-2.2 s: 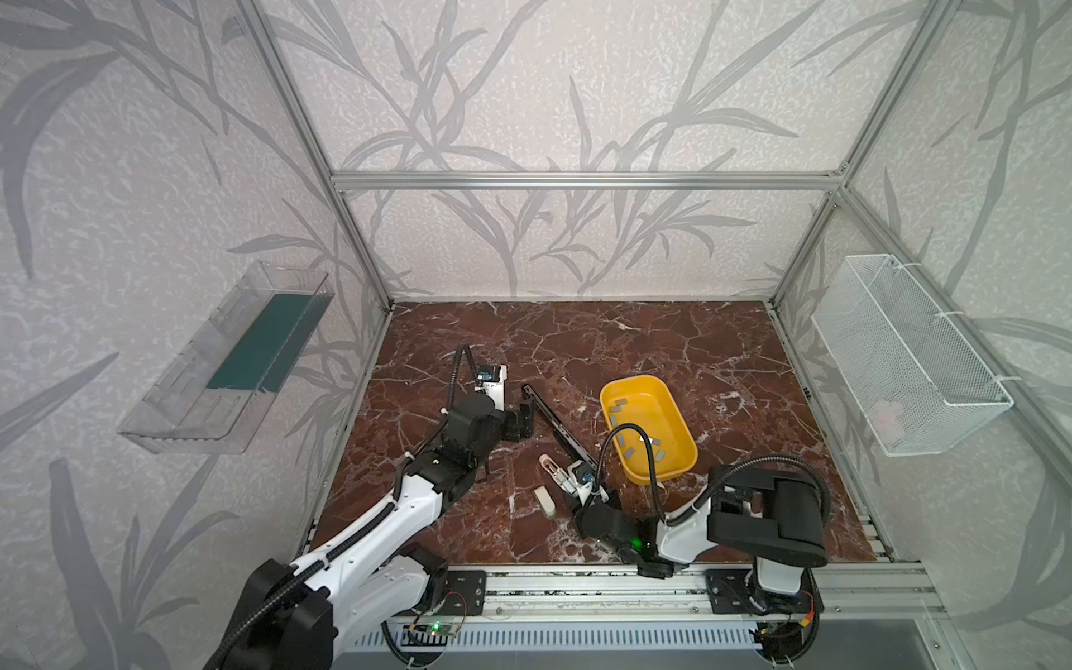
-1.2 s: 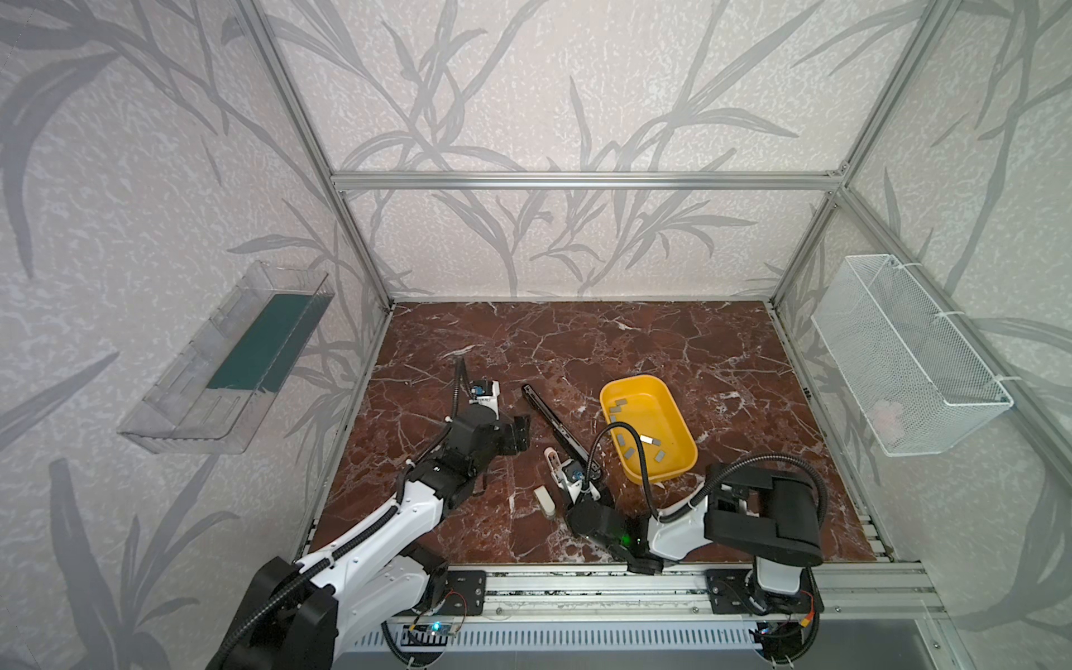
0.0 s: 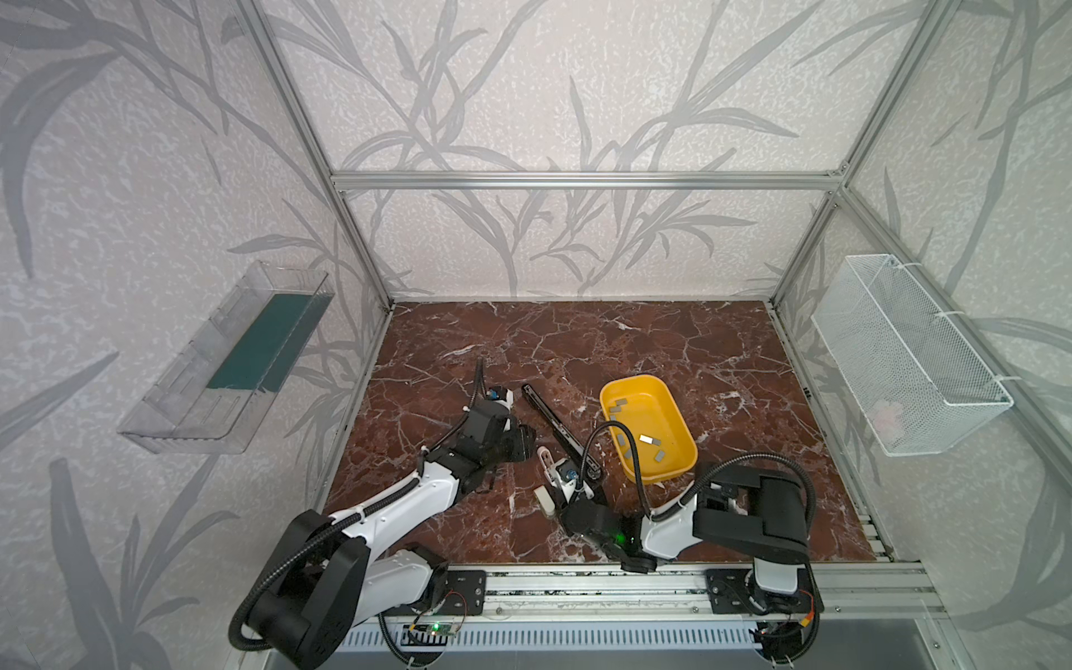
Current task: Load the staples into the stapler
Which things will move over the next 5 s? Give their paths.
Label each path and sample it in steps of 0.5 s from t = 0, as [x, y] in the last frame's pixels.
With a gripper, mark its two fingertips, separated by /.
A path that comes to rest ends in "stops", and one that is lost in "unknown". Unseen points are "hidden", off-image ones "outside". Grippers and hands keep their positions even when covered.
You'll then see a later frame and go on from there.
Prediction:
robot's left gripper: [515, 434]/[536, 433] [528, 439]/[539, 438] [545, 444]/[552, 445] [554, 457]/[560, 458] [556, 457]/[562, 459] [551, 449]/[557, 451] [552, 451]/[556, 453] [554, 459]/[557, 460] stops
robot's right gripper: [553, 489]/[562, 482] [552, 488]/[561, 481] [552, 485]/[561, 479] [553, 484]/[562, 478] [552, 487]/[567, 477] [555, 491]/[574, 478] [564, 503]/[582, 488] [556, 478]/[572, 467] [561, 475]/[576, 465] [556, 477]/[569, 469] [550, 480]/[563, 473]

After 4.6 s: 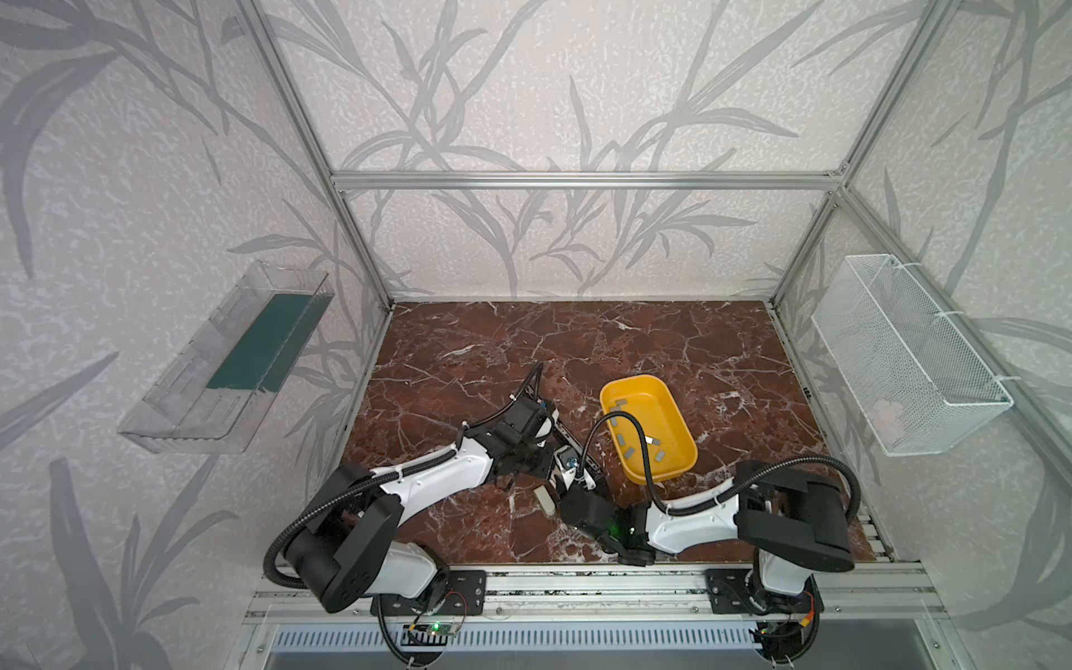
robot's right gripper: [555, 477]/[569, 469] [550, 480]/[563, 473] [562, 488]/[574, 480] [575, 487]/[588, 479] [574, 482]/[586, 476] [575, 481]/[586, 476] [575, 482]/[585, 476] [582, 479]/[593, 473] [585, 479]/[596, 473] [575, 471]/[587, 465] [554, 449]/[565, 444]

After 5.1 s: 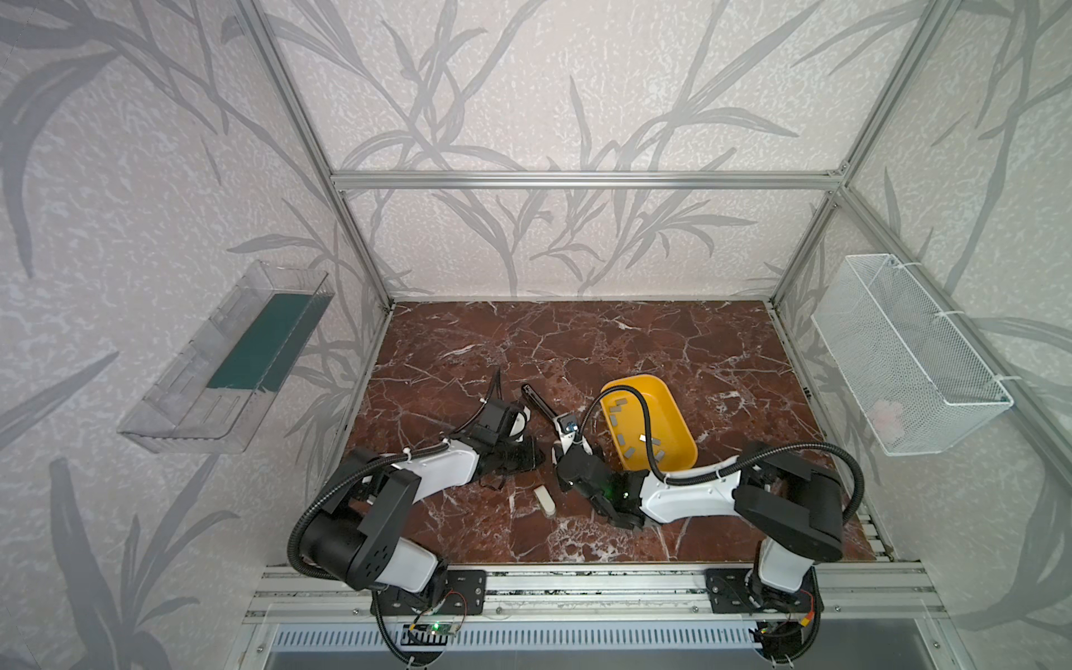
robot's left gripper: [540, 459]/[545, 458] [538, 461]/[543, 460] [538, 462]/[543, 461] [538, 463]/[543, 463] [544, 451]/[549, 451] [550, 439]/[554, 439] [517, 411]/[536, 407] [524, 411]/[543, 405] [534, 415]/[552, 407] [550, 407]/[565, 398] [553, 395]/[566, 384]
robot's right gripper: [554, 446]/[564, 441] [551, 444]/[560, 440] [552, 442]/[557, 440] [559, 442]/[563, 441] [558, 443]/[563, 442] [558, 444]/[564, 443] [563, 443]/[578, 437] [580, 466]/[598, 456] [582, 462]/[589, 458] stops

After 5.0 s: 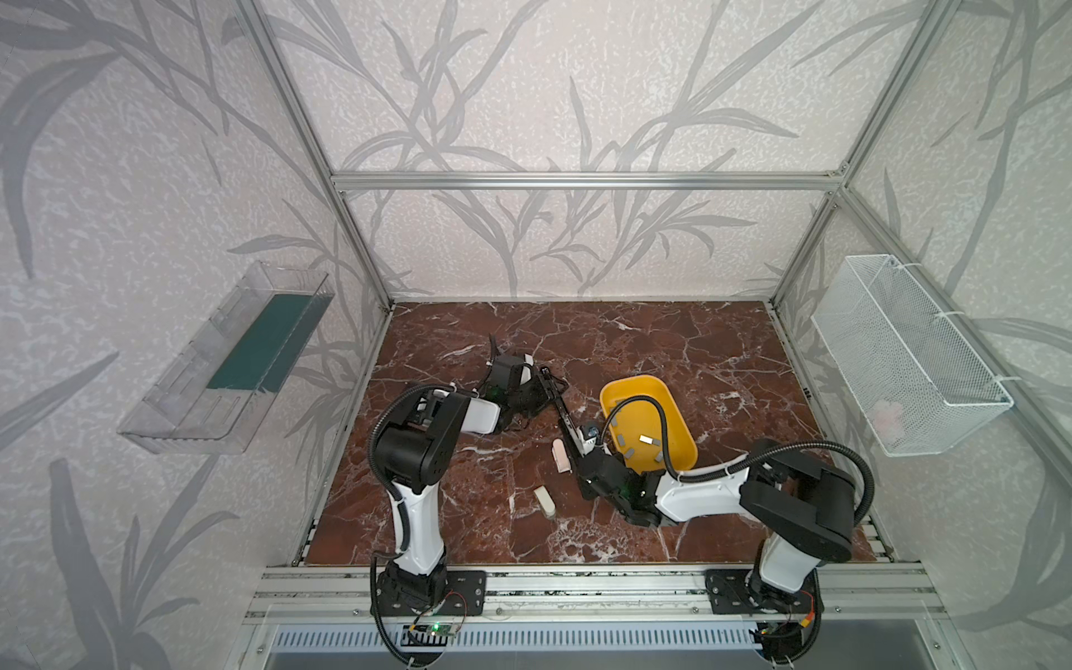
black stapler: [566, 420] [567, 420] [565, 423] [565, 433] [571, 442] stops
robot's left gripper: [553, 395]/[566, 384] [555, 394]/[567, 383] [549, 381]/[561, 378] [548, 378]/[567, 386] [561, 406]/[577, 425] [556, 400]/[575, 432] [552, 389]/[572, 419] [555, 389]/[575, 408] [563, 410]/[582, 428] [554, 402]/[576, 421] [445, 382]/[488, 383]
robot's right gripper: [579, 463]/[584, 460] [579, 464]/[584, 462] [572, 467]/[577, 464] [573, 465]/[578, 462] [576, 463]/[581, 460] [581, 463]/[588, 460] [589, 463]/[603, 455] [579, 448]/[585, 445] [577, 449]/[581, 448] [578, 441]/[596, 433] [718, 372]/[763, 380]

